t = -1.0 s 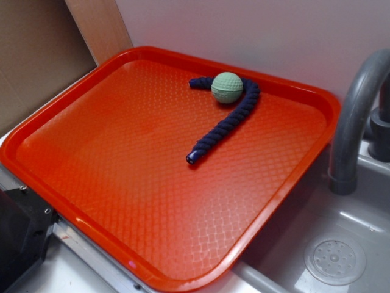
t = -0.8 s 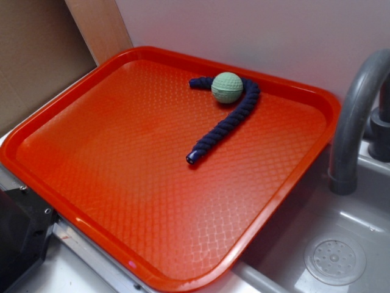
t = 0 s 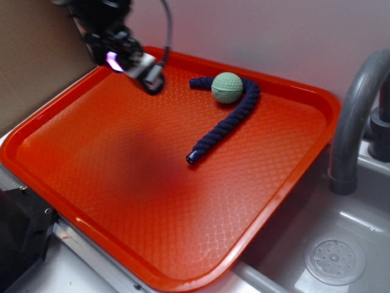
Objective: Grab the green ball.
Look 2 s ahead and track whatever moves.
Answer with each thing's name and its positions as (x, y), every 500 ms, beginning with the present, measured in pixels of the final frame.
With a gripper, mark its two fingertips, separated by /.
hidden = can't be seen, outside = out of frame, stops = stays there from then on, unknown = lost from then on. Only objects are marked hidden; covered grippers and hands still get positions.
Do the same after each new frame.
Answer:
green ball: (227, 88) (227, 88) (227, 88) (185, 63) (160, 48)
robot's right gripper: (146, 82)/(171, 99) (212, 96)/(238, 108) (239, 111)/(266, 119) (240, 113)/(261, 119) (134, 52)/(152, 57)

